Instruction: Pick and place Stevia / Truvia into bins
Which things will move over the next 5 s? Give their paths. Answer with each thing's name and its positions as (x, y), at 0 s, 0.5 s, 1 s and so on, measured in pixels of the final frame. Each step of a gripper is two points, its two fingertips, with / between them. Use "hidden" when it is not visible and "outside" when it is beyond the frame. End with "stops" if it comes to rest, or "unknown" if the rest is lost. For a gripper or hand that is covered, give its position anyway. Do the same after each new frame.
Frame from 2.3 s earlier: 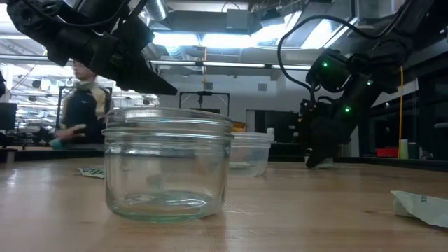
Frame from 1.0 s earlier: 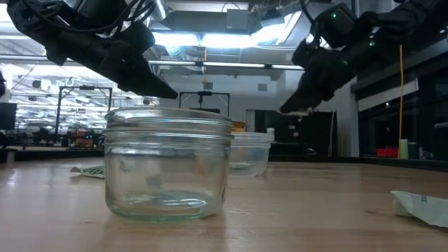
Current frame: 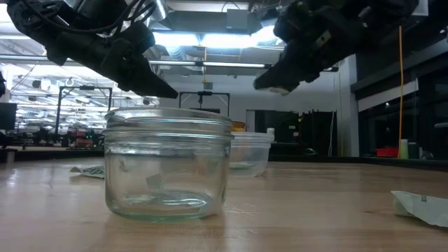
pale green sweetener packet: (274, 90) (254, 116) (246, 150) (244, 165) stops
robot's left gripper: (178, 95)/(177, 95) (178, 95)/(177, 95) (178, 95)/(177, 95) (178, 95)/(177, 95) (185, 42)/(185, 42) (173, 1)/(173, 1) outside outside outside outside outside
robot's right gripper: (255, 86)/(255, 86) (232, 126)/(232, 126) (227, 127)/(225, 127) (232, 92)/(230, 95) (290, 56)/(288, 59) (419, 76)/(418, 77) outside outside outside outside outside

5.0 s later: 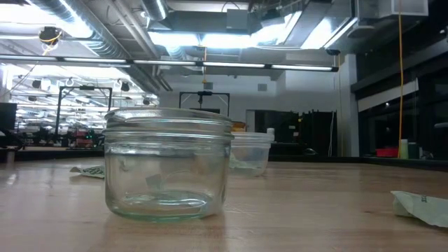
green Stevia packet: hidden hidden hidden (319, 55) (260, 23) (177, 32) (161, 93) (169, 121) (170, 138) (171, 164) (171, 164)
robot's right gripper: outside outside outside (377, 105)/(376, 106) outside (137, 9)/(137, 9) (154, 125)/(154, 125) (167, 137)/(167, 137) (166, 137)/(169, 138) (173, 124)/(176, 126) outside

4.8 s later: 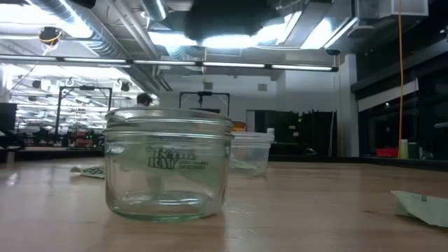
green Stevia packet: (94, 172) (94, 172) (94, 172) (94, 172) (94, 172) (94, 172) (94, 172) (94, 172) (91, 172) (80, 169) (106, 136)
robot's left gripper: outside outside outside (125, 23)/(116, 17) (119, 91)/(115, 85) (106, 154)/(112, 148) (96, 158)/(100, 154) (91, 180)/(94, 182) (83, 183)/(83, 183) (81, 167)/(81, 167) (107, 132)/(106, 132)
robot's right gripper: (188, 34)/(187, 46) outside (258, 54)/(256, 55) (275, 66)/(274, 67) (285, 61)/(284, 61) (285, 61)/(284, 62) (286, 67)/(285, 67) (286, 67)/(285, 68) (286, 73)/(285, 74) stops

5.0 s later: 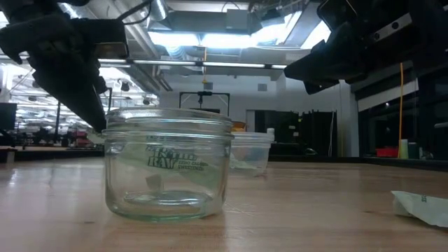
green Stevia packet: (171, 164) (171, 164) (171, 164) (171, 164) (171, 164) (171, 165) (171, 167) (169, 174) (167, 178) stops
green Stevia packet: (106, 136) (127, 115) (155, 97) (188, 48) (177, 75) (167, 101) (160, 131) (162, 162) (165, 174) stops
robot's left gripper: (107, 132)/(106, 132) (125, 117)/(125, 117) (154, 95)/(154, 95) (185, 46)/(185, 45) (177, 63)/(176, 63) (177, 69)/(177, 69) (171, 119)/(171, 119) (174, 132)/(173, 132) (182, 143)/(179, 144) (198, 126)/(183, 130) (167, 97)/(149, 99)

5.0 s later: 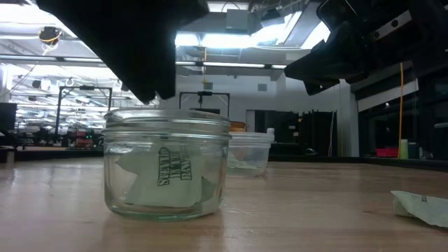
robot's left gripper: (167, 97)/(149, 99) (124, 50)/(101, 48) outside outside outside outside outside outside outside outside outside

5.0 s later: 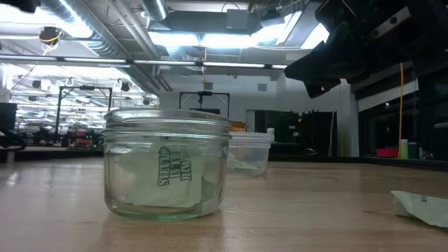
pale green sweetener packet: hidden (71, 94) (138, 97) (193, 105) (220, 123) (241, 140) (237, 150) (240, 159) stops
robot's left gripper: outside (39, 91)/(39, 91) (167, 80)/(167, 80) (195, 103)/(195, 103) (245, 95)/(245, 95) (240, 134)/(240, 134) (238, 136)/(238, 137) (244, 108)/(242, 109) (186, 33)/(186, 33) (147, 67)/(147, 67) (138, 78)/(138, 78)
robot's right gripper: (287, 74)/(286, 75) (286, 73)/(285, 74) (290, 73)/(289, 73) (312, 64)/(311, 65) (321, 66)/(319, 67) (324, 64)/(323, 65) (324, 64)/(323, 65) (325, 65)/(323, 66) (328, 75)/(327, 76) (325, 81)/(323, 82) (325, 76)/(325, 76)

